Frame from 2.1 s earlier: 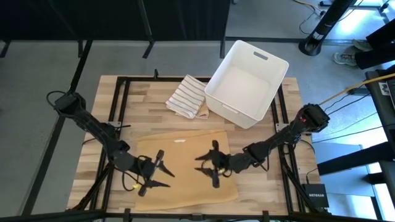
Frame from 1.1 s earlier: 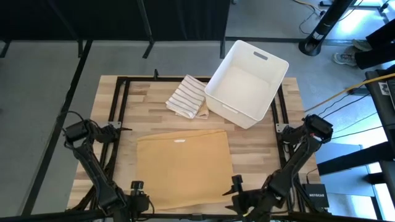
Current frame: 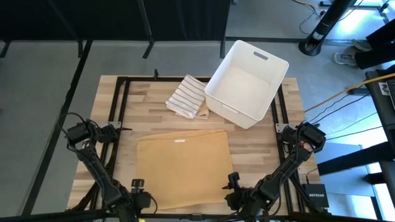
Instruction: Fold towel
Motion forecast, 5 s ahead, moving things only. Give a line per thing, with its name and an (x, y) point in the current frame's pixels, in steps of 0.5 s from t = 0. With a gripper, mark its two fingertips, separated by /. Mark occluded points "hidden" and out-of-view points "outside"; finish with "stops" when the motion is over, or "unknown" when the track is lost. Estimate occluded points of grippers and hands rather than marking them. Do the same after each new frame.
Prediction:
orange towel with white tag: (184, 169) (184, 169) (184, 169) (184, 169) (184, 170) (186, 173) (188, 177) (188, 172) (186, 161) stops
robot's left gripper: (145, 199)/(143, 207) (143, 206)/(141, 215) (141, 207)/(140, 215) (141, 205)/(140, 213) (142, 204)/(142, 205) (144, 204)/(144, 204) (139, 217)/(139, 217) (141, 174)/(141, 174) (143, 148)/(143, 148) (145, 147)/(145, 147) (144, 145)/(145, 149)
robot's right gripper: (225, 198)/(223, 188) (227, 202)/(224, 193) (229, 202)/(226, 193) (229, 202)/(227, 192) (228, 197)/(227, 195) (228, 200)/(228, 199) (232, 211)/(232, 211) (226, 178)/(226, 178) (227, 152)/(227, 152) (227, 149)/(227, 149) (226, 147)/(228, 143)

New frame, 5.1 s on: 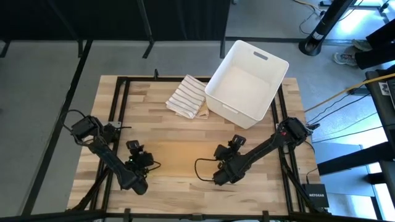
orange towel with white tag: (186, 158) (186, 158) (186, 158) (186, 158) (186, 158) (186, 158) (181, 159) (175, 158) (174, 159) (173, 160) (171, 160)
robot's left gripper: (144, 146)/(145, 151) (158, 163)/(158, 170) (177, 158)/(177, 165) (178, 158)/(178, 166) (180, 159)/(179, 166) (193, 154)/(193, 162) (194, 154)/(193, 161) (196, 155)/(195, 163) (166, 156)/(166, 164) (181, 155)/(181, 163) (164, 159)/(165, 167)
robot's right gripper: (226, 147)/(229, 142) (229, 150)/(236, 143) (234, 161)/(240, 157) (232, 158)/(238, 156) (227, 156)/(232, 154) (227, 156)/(227, 156) (217, 156)/(217, 156) (203, 151)/(204, 151) (204, 151)/(204, 151) (189, 149)/(190, 149) (179, 150)/(179, 150)

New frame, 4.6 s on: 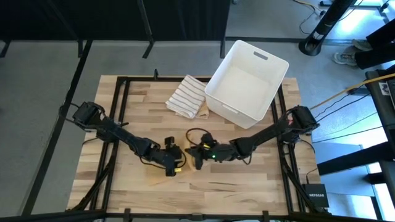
robot's left gripper: (182, 154)/(182, 162) (155, 158)/(156, 166) (150, 162)/(152, 169) (152, 162)/(154, 169) (152, 162)/(154, 169) (147, 167)/(148, 174) (155, 159)/(156, 167) (149, 163)/(150, 171) stops
robot's right gripper: (186, 150)/(186, 149) (179, 150)/(179, 150) (170, 156)/(170, 156) (156, 161)/(157, 161) (157, 162)/(157, 161) (155, 164)/(158, 160) (165, 174)/(166, 166) (179, 169)/(180, 161) (205, 131)/(209, 123) (224, 106)/(227, 100) (226, 108)/(228, 104)

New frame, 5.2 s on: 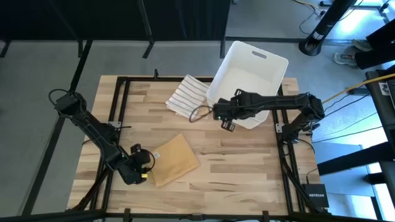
white plastic bin: (247, 84) (251, 100) (254, 114) (254, 122) (255, 126) stops
robot's left gripper: (150, 162)/(151, 169) (150, 162)/(151, 169) (150, 162)/(151, 169) (150, 162)/(151, 169) (151, 162)/(152, 170) (165, 151)/(165, 160) (183, 110)/(184, 120) (189, 110)/(187, 118) (190, 108)/(190, 115) (192, 113)/(192, 113) (197, 103)/(197, 104)
robot's right gripper: (230, 110)/(230, 109) (242, 136)/(242, 136) (249, 149)/(249, 148) (249, 156)/(251, 149) (214, 138)/(217, 130) (211, 153)/(213, 144) (222, 141)/(228, 134) (225, 140)/(231, 133) stops

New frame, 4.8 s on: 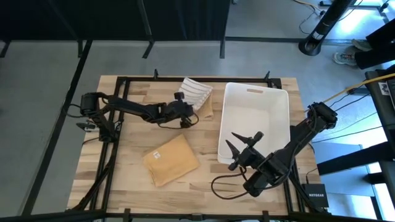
white striped towel: (192, 96) (199, 97) (197, 94) (195, 91) (194, 87) (195, 89) (197, 100) (198, 106) (198, 109) (190, 111) (180, 113)
folded tan towel: (197, 102) (198, 104) (197, 104) (196, 104) (196, 104) (196, 104) (197, 104) (199, 106) (201, 108) (193, 109) (183, 111)
robot's left gripper: (194, 106)/(194, 107) (200, 102)/(200, 102) (191, 79)/(191, 80) (194, 88)/(195, 89) (188, 75)/(188, 76) (196, 90)/(196, 90) (202, 110)/(202, 111) (204, 113)/(204, 116) (201, 107)/(201, 114) (188, 109)/(188, 115) (172, 111)/(173, 118)

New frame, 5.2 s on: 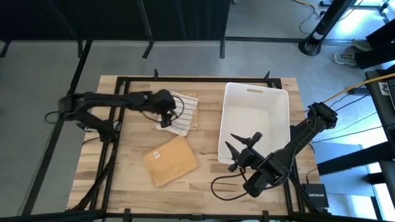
white plastic bin: (255, 126) (255, 126) (255, 126) (251, 125) (248, 125) (248, 125) (248, 125) (248, 123) (249, 121) (245, 115) (239, 104)
robot's right gripper: (226, 141)/(231, 134) (217, 131)/(222, 124) (188, 100)/(192, 93) (183, 90)/(187, 84) (190, 95)/(193, 90) (195, 114)/(196, 106) (232, 167)/(234, 158) (242, 169)/(244, 160) (238, 159)/(241, 150) (244, 156)/(245, 153) (234, 136)/(234, 136)

